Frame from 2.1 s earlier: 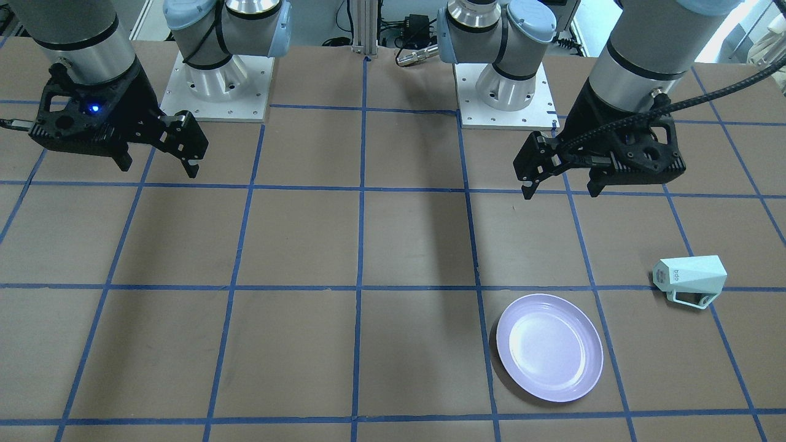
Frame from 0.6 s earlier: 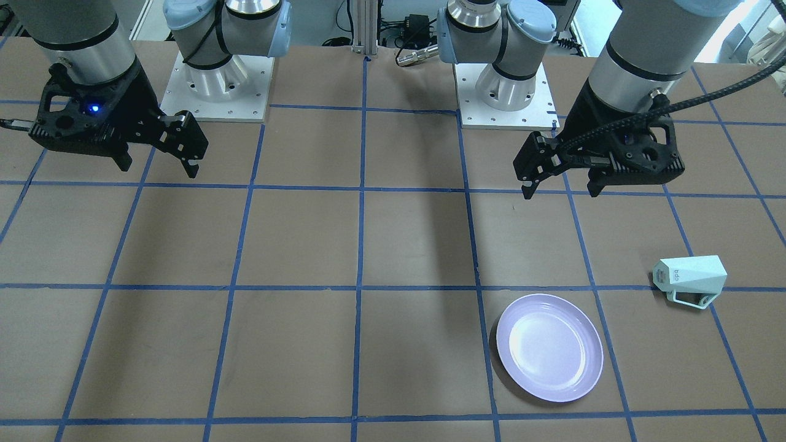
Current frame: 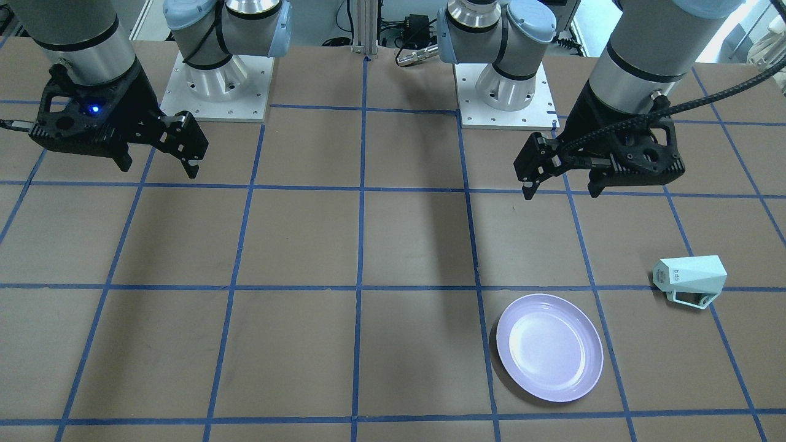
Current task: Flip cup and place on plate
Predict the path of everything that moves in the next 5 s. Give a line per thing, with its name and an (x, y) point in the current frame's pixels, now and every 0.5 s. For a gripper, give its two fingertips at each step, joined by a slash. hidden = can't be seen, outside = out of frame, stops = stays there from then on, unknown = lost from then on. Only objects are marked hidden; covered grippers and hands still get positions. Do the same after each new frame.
robot's left gripper: (588, 193)/(528, 196) (588, 194)/(528, 196) (587, 194)/(528, 196) (587, 194)/(528, 196) (587, 194)/(528, 196) (591, 195)/(531, 196) (617, 198)/(558, 197) (636, 193)/(577, 194) (652, 190)/(592, 189) (677, 181)/(620, 182) (709, 171)/(657, 176)

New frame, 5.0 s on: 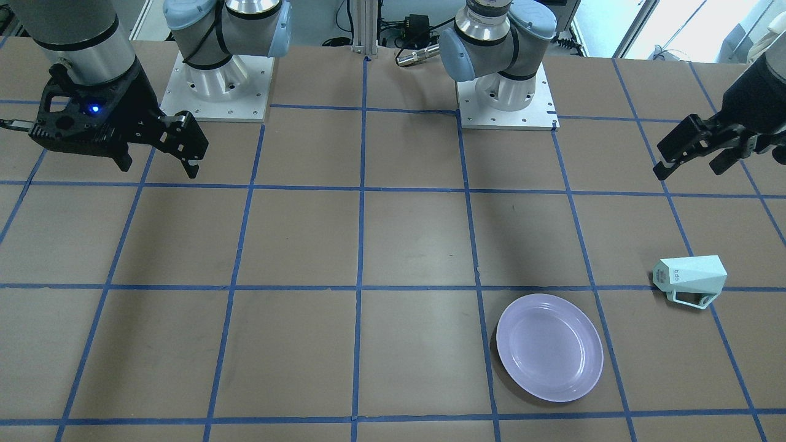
robot's left gripper: (709, 171)/(657, 176) (731, 168)/(680, 172) (762, 160)/(713, 163) outside/(742, 159) outside/(748, 168) outside/(760, 182) outside/(770, 193) outside/(770, 204) outside/(767, 217) outside/(767, 230) (785, 249)/(761, 240)

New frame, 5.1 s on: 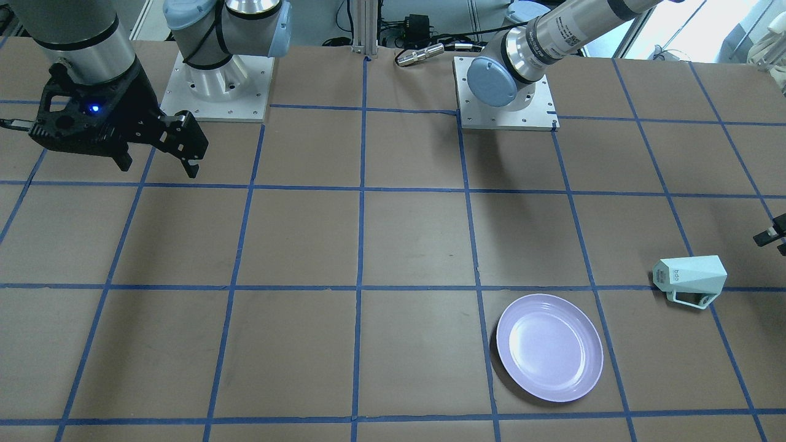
robot's left gripper: (780, 251)/(758, 243) (768, 255)/(753, 245) (761, 262)/(752, 251) (747, 270)/(744, 259) (733, 273)/(735, 261) (726, 275)/(730, 263) (715, 276)/(721, 264) (706, 277)/(712, 264) (698, 277)/(703, 265) (693, 279)/(698, 266) (688, 278)/(691, 270)

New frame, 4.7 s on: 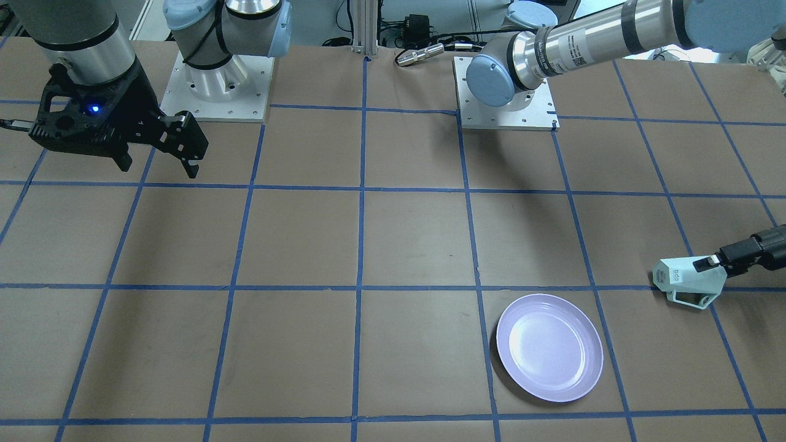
mint green cup: (690, 279) (690, 278) (693, 278) (697, 279) (701, 280) (701, 279) (701, 277) (701, 276) (696, 276) (683, 280) (659, 288)
robot's left gripper: (691, 279)/(696, 267) (688, 277)/(689, 272) (687, 276)/(688, 273) (690, 276)/(691, 273) (693, 275)/(693, 274) (694, 275)/(694, 274) (693, 275)/(693, 273) (691, 270)/(691, 269) (685, 270)/(685, 268) (668, 273)/(667, 272) (644, 282)/(642, 281)

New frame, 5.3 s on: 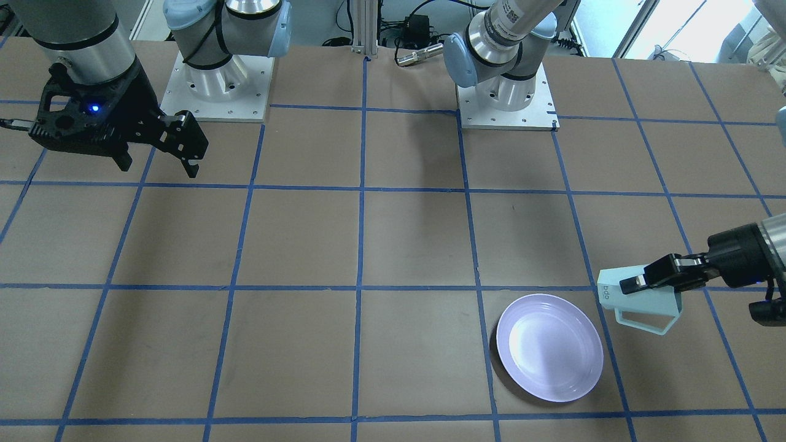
mint green cup: (640, 293) (616, 310) (593, 327) (579, 338) (575, 345) (571, 349) (567, 347) (562, 345) stops
robot's left gripper: (624, 289)/(621, 288) (585, 305)/(582, 305) (568, 321)/(564, 320) (557, 328)/(553, 327) (547, 333)/(542, 332) (550, 336)/(545, 335) (546, 337)/(541, 336) (539, 338)/(534, 337) (538, 338)/(533, 336) (547, 339)/(522, 331) (561, 337)/(513, 323)

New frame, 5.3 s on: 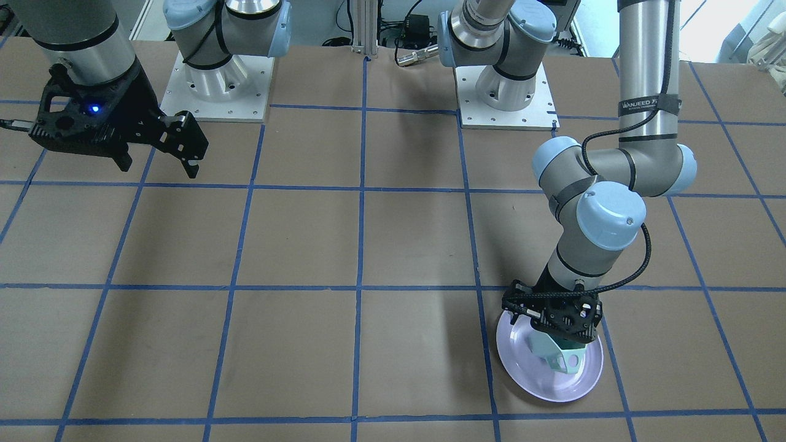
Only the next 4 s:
robot's left gripper: (562, 335)/(514, 321) (568, 323)/(518, 310) (586, 303)/(531, 291) (597, 273)/(538, 264) (596, 227)/(537, 220) (586, 199)/(527, 193) (588, 184)/(527, 178) (574, 164)/(517, 160) (575, 160)/(517, 156)

